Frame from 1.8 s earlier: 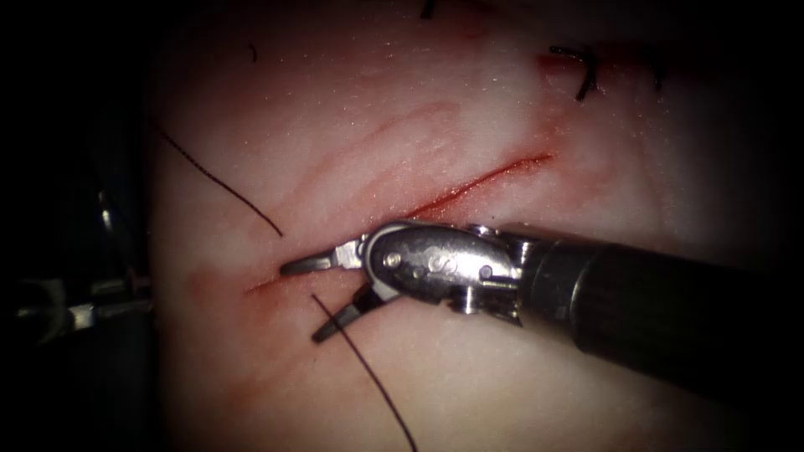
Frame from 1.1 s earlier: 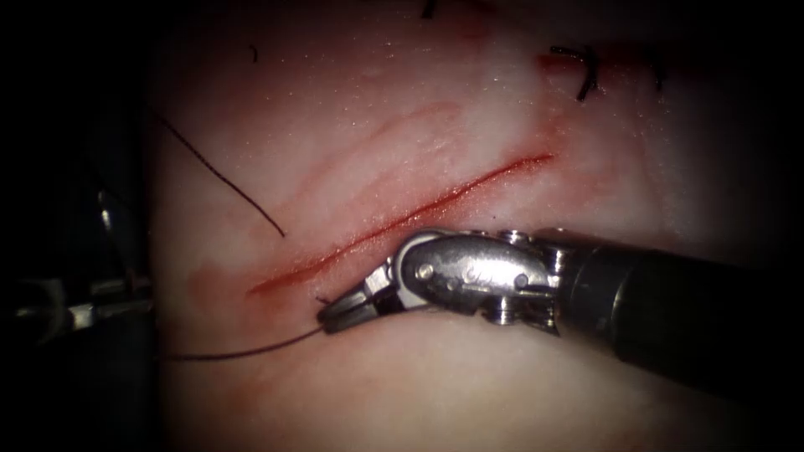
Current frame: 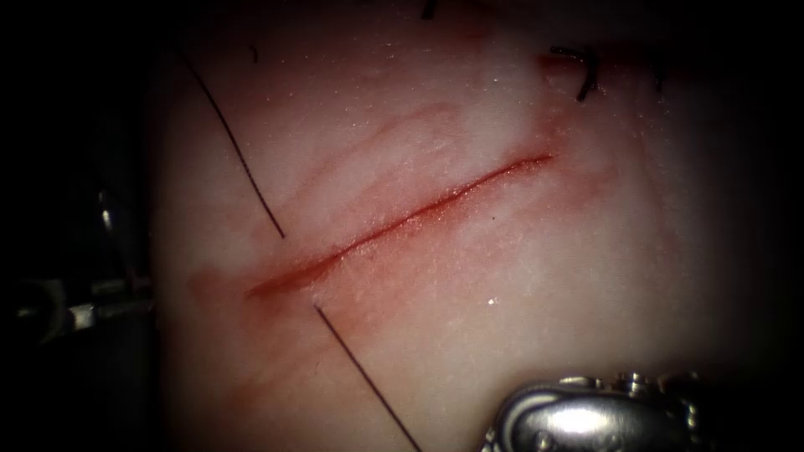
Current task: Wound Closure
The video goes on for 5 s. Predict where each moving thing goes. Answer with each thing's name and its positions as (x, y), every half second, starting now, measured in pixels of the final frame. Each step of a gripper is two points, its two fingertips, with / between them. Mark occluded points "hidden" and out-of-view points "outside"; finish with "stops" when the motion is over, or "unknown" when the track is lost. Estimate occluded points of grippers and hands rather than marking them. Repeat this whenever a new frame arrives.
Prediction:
black suture thread: (286, 245) (286, 245) (286, 245) (286, 245) (282, 245) (287, 245) (314, 235) (309, 270) (320, 290) (334, 306) (349, 321)
right gripper: outside (389, 382)/(452, 448) (344, 338)/(381, 383) (298, 294)/(309, 318) (301, 303)/(309, 318) (335, 356)/(344, 370) (412, 450)/(421, 450) outside outside outside (467, 433)/(550, 450)

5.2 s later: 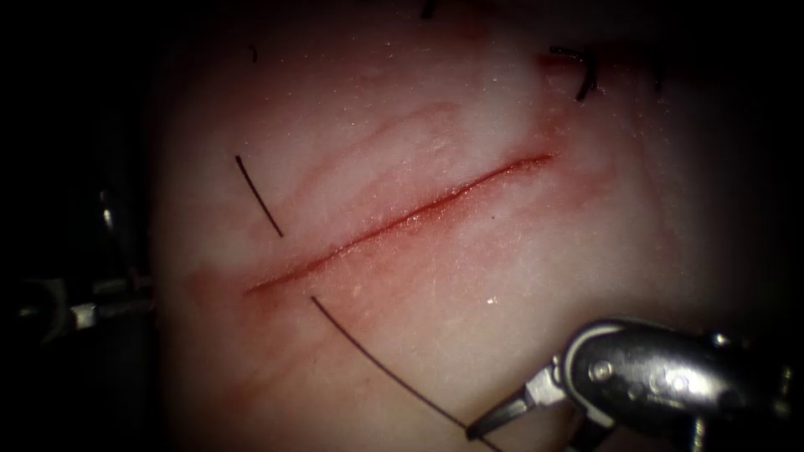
curved suture needle: (114, 239) (157, 115) (293, 50) (362, 77) stops
black suture thread: (354, 328) (354, 328) (339, 321) (275, 291) (261, 273) (259, 268) (258, 264) (256, 260) (249, 260) (226, 257) (223, 257)
left gripper: (152, 282)/(155, 303) (178, 136)/(183, 158) (309, 48)/(314, 78) (389, 49)/(395, 91) (379, 63)/(366, 69) (418, 183)/(404, 205) (458, 303)/(443, 341) (504, 397)/(484, 446) (492, 414)/(489, 422) (383, 380)/(379, 390) (376, 383)/(372, 392)
right gripper: (467, 433)/(550, 450) (443, 207)/(488, 288) (415, 184)/(446, 276) (417, 161)/(429, 257) (436, 154)/(448, 247) (458, 149)/(469, 241) (479, 144)/(490, 234) (496, 141)/(507, 229) (494, 144)/(505, 231) (325, 221)/(350, 316) (281, 271)/(298, 327)

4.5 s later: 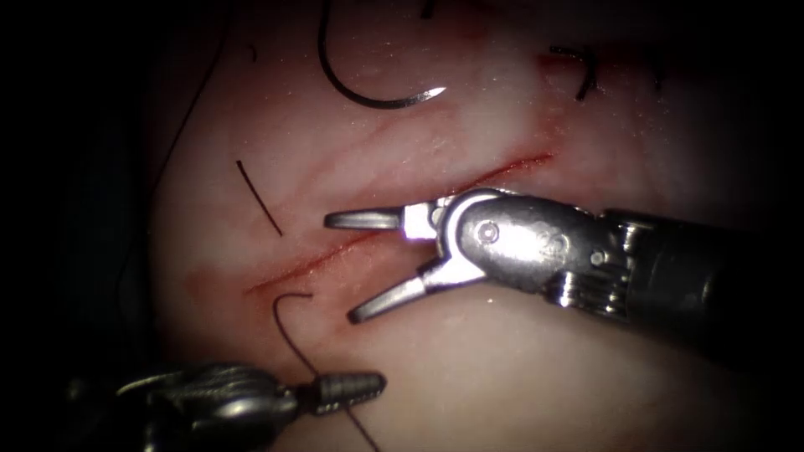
black suture thread: (226, 257) (223, 257) (220, 257) (227, 254) (241, 252) (251, 249) (252, 249) (243, 242) (218, 225) (208, 222) (212, 234)
left gripper: (383, 380)/(379, 390) (376, 383)/(372, 392) (368, 385)/(364, 394) (368, 365)/(362, 389) (399, 351)/(385, 397) (441, 381)/(422, 425) (456, 410)/(440, 442) (392, 410)/(386, 426) (226, 390)/(223, 400) (164, 376)/(163, 384) (174, 340)/(173, 349)
right gripper: (325, 221)/(350, 316) (281, 271)/(298, 327) (236, 321)/(246, 338) (276, 273)/(285, 289) (319, 223)/(326, 238) (330, 189)/(338, 204) (332, 183)/(339, 198) (326, 186)/(338, 217) (311, 192)/(334, 262) (291, 176)/(312, 255) (251, 146)/(257, 160)

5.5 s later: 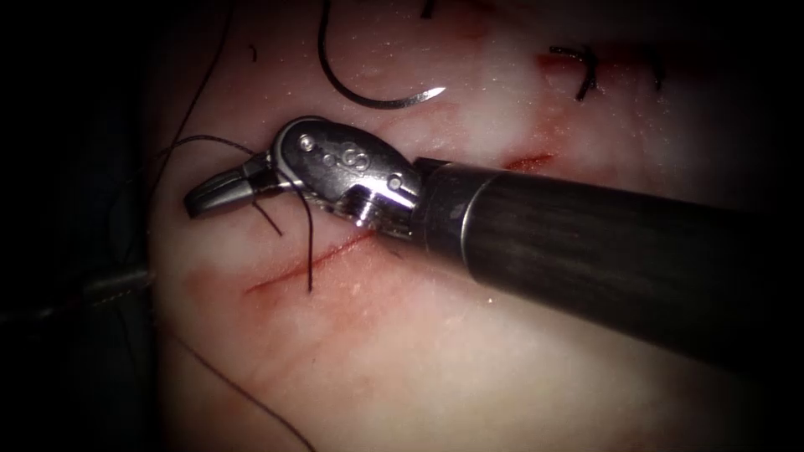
black suture thread: (220, 232) (239, 243) (249, 248) (259, 252) (238, 260) (234, 265) (230, 266) (229, 266) (242, 261) (255, 258) (258, 256)
left gripper: (152, 272)/(152, 281) (220, 261)/(218, 270) (278, 261)/(277, 270) (296, 288)/(295, 297) (241, 256)/(240, 266) (238, 265)/(236, 274) (220, 252)/(218, 260) (210, 263)/(208, 270) (248, 278)/(246, 286) (297, 305)/(295, 312) (299, 300)/(297, 308)
right gripper: (186, 201)/(192, 215) (194, 203)/(200, 219) (175, 213)/(180, 234) (197, 176)/(210, 252) (202, 250)/(227, 328) (216, 299)/(258, 365) (232, 322)/(271, 377) (239, 309)/(273, 360) (217, 256)/(242, 308) (200, 217)/(214, 265) (221, 208)/(224, 258)

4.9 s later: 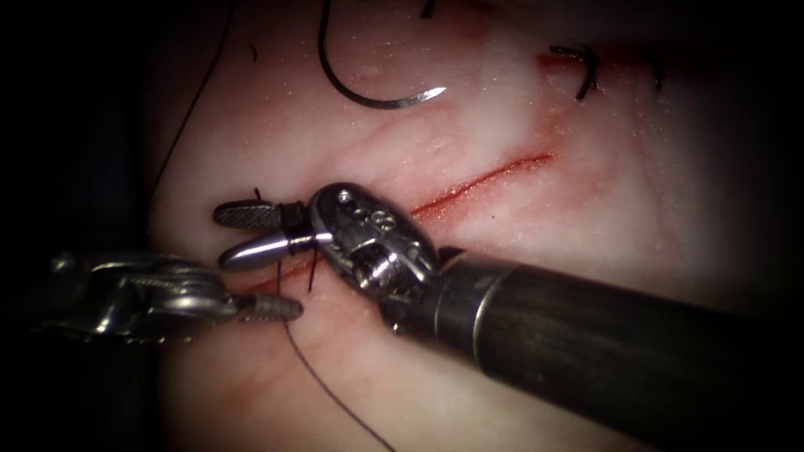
black suture thread: (258, 257) (258, 253) (258, 251) (258, 251) (258, 251) (255, 252) (247, 254) (249, 254) (249, 248) (250, 229) (248, 212)
left gripper: (301, 306)/(299, 314) (293, 283)/(290, 291) (291, 269)/(288, 277) (293, 266)/(291, 274) (293, 271)/(290, 279) (286, 269)/(284, 276) (235, 229)/(232, 237) (235, 206)/(233, 215) (223, 163)/(220, 172) (207, 88)/(204, 98) (205, 21)/(202, 30)
right gripper: (214, 215)/(221, 262) (240, 190)/(231, 246) (260, 180)/(239, 239) (258, 189)/(240, 229) (237, 196)/(232, 211) (234, 203)/(229, 218) (266, 218)/(261, 234) (294, 256)/(289, 271) (313, 284)/(308, 299) (319, 290)/(315, 305) (322, 297)/(318, 312)

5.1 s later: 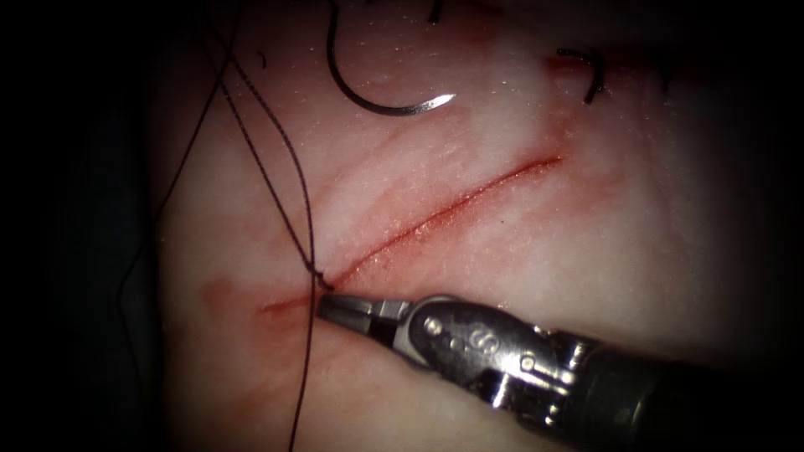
black suture thread: (246, 208) (247, 208) (258, 203) (246, 206) (242, 217) (239, 232) (237, 246) (244, 256) (263, 255) (276, 254) (284, 254)
left gripper: (209, 10)/(206, 19) outside outside outside outside outside (195, 148)/(192, 161) (226, 213)/(223, 229) (268, 274)/(265, 289) (272, 272)/(271, 286) (268, 260)/(268, 272)
right gripper: (322, 299)/(318, 314) (327, 325)/(323, 340) (325, 320)/(322, 335) (309, 320)/(305, 335) (311, 313)/(307, 345) (319, 304)/(314, 358) (326, 296)/(321, 370) (246, 281)/(246, 307) (186, 218)/(186, 231) (206, 198)/(207, 212) (236, 193)/(239, 208)

